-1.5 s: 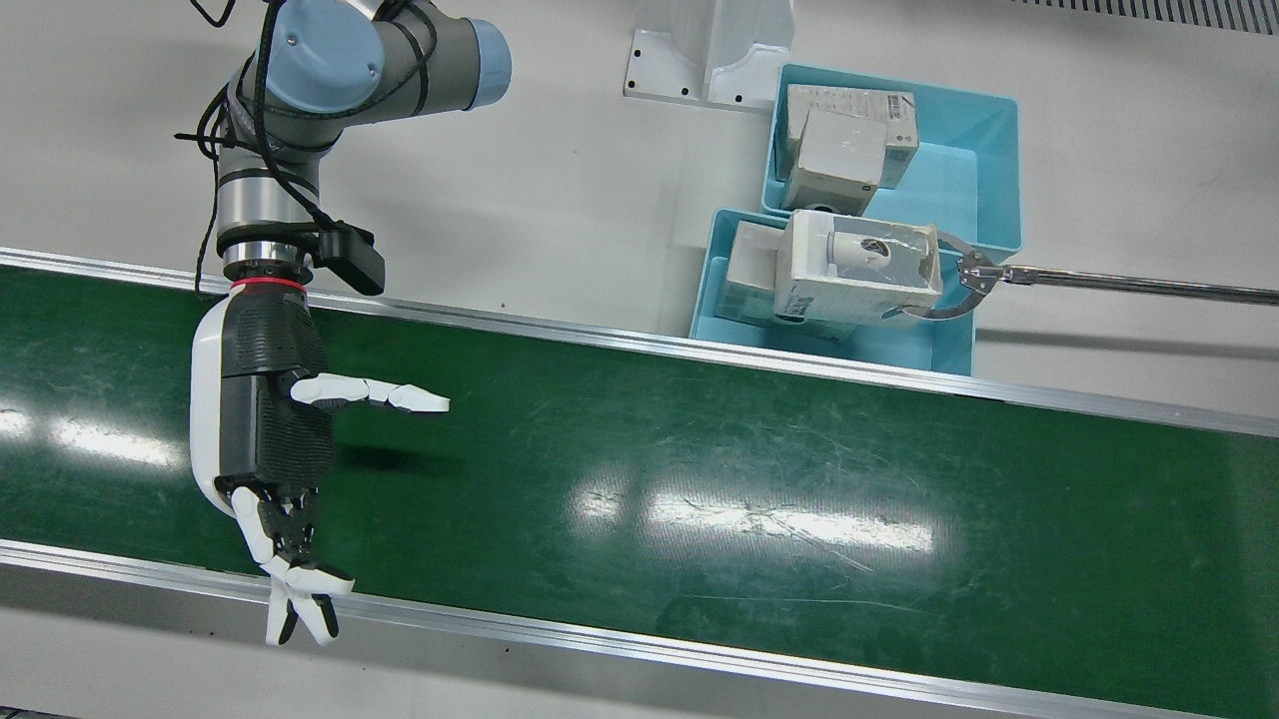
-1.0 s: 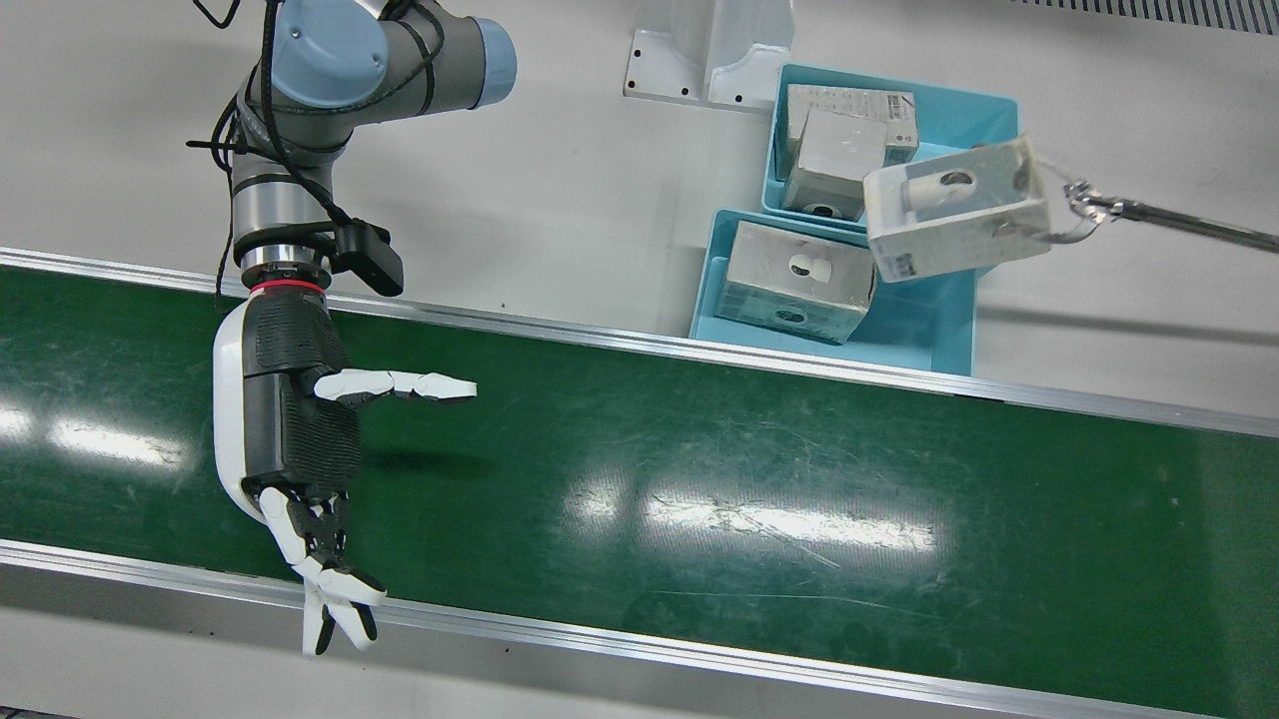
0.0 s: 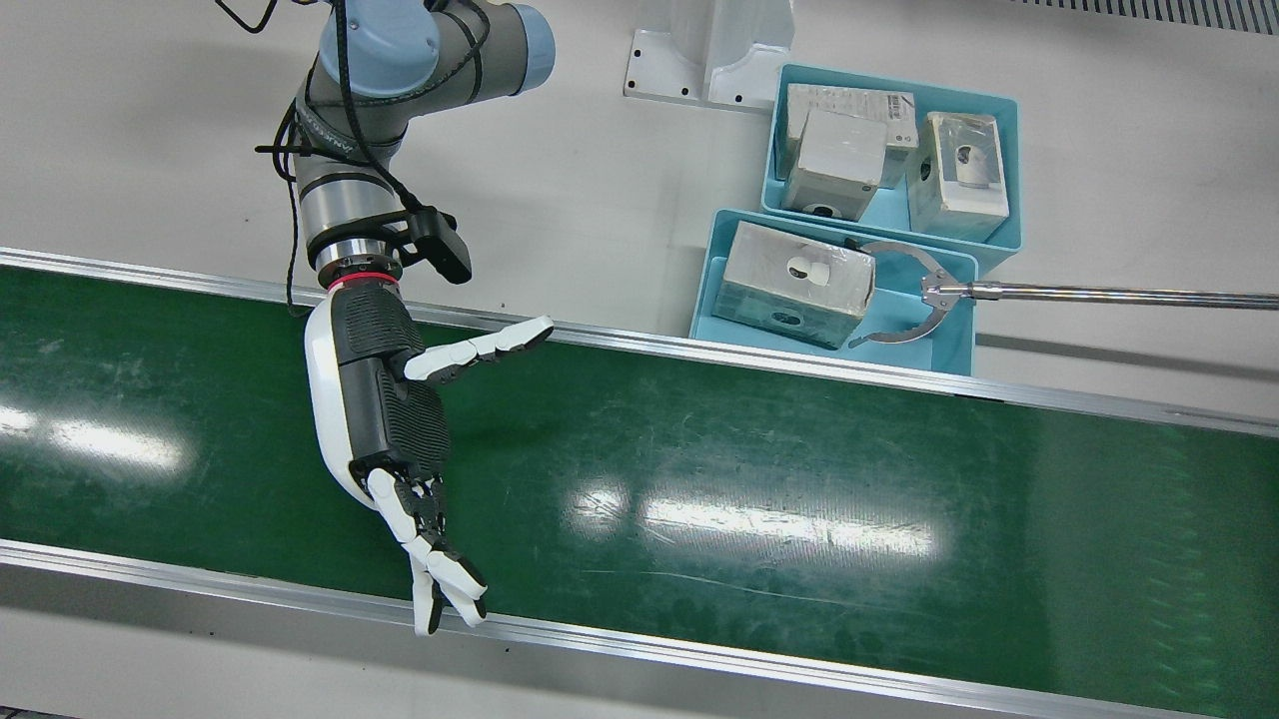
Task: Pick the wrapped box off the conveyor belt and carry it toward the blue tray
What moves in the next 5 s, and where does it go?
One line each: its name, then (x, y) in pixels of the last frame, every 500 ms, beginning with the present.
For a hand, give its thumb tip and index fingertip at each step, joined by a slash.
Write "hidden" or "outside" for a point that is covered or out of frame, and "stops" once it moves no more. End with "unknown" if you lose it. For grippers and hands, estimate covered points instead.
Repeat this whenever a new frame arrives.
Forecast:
large plastic-wrapped box: hidden hidden (1250, 586) (1228, 573) (1184, 559) (1126, 546) (1057, 536) (986, 526) (909, 515) (833, 504) (761, 494)
glossy white product box: (797, 284) (759, 299) (737, 308) (737, 308) (776, 298) (841, 275) (930, 239) (978, 198) (933, 147) (889, 96) (868, 75)
blue plastic tray: (835, 300) (818, 297) (807, 296) stops
metal reacher tool: (1059, 294) (1069, 341) (1057, 352) (1015, 315) (1034, 298) (1072, 267) (1120, 214) (1146, 170) (1123, 146) (1100, 122) (1084, 105)
black and white robot hand: (552, 324)/(486, 591) (573, 359)/(520, 573) (584, 360)/(541, 568) (580, 314)/(543, 579) (581, 316)/(540, 581) (580, 323)/(536, 580) (577, 327)/(533, 578) (575, 332)/(530, 579) (573, 338)/(525, 584) (571, 345)/(520, 589) (579, 347)/(528, 593)

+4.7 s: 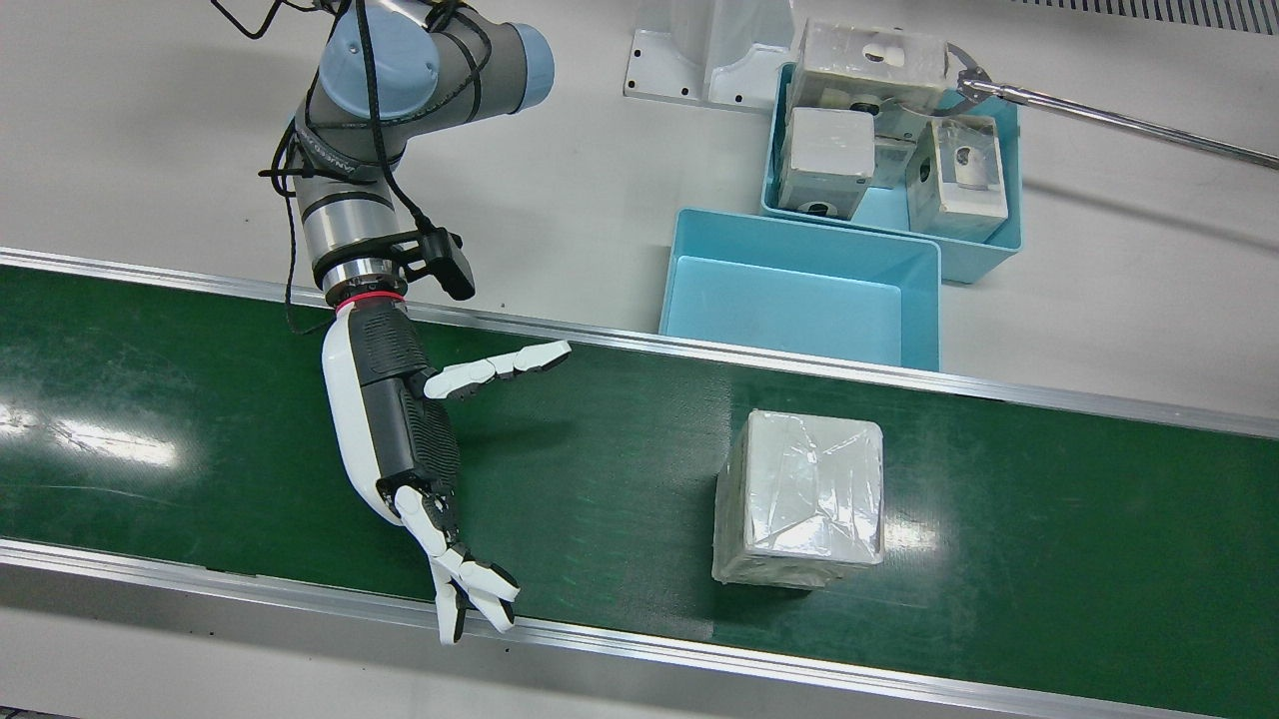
large plastic-wrapped box: (799, 499) (730, 489) (667, 479) (613, 469) (569, 456) (650, 401) (731, 346) (817, 300) (905, 259) (993, 218) (1024, 211)
black and white robot hand: (570, 347)/(518, 591) (587, 347)/(537, 594) (594, 353)/(550, 588) (585, 367)/(557, 570) (584, 375)/(569, 550) (674, 311)/(655, 503) (765, 247)/(740, 455) (849, 207)/(823, 407) (930, 178)/(905, 359) (1011, 149)/(987, 310) (1031, 97)/(1063, 282)

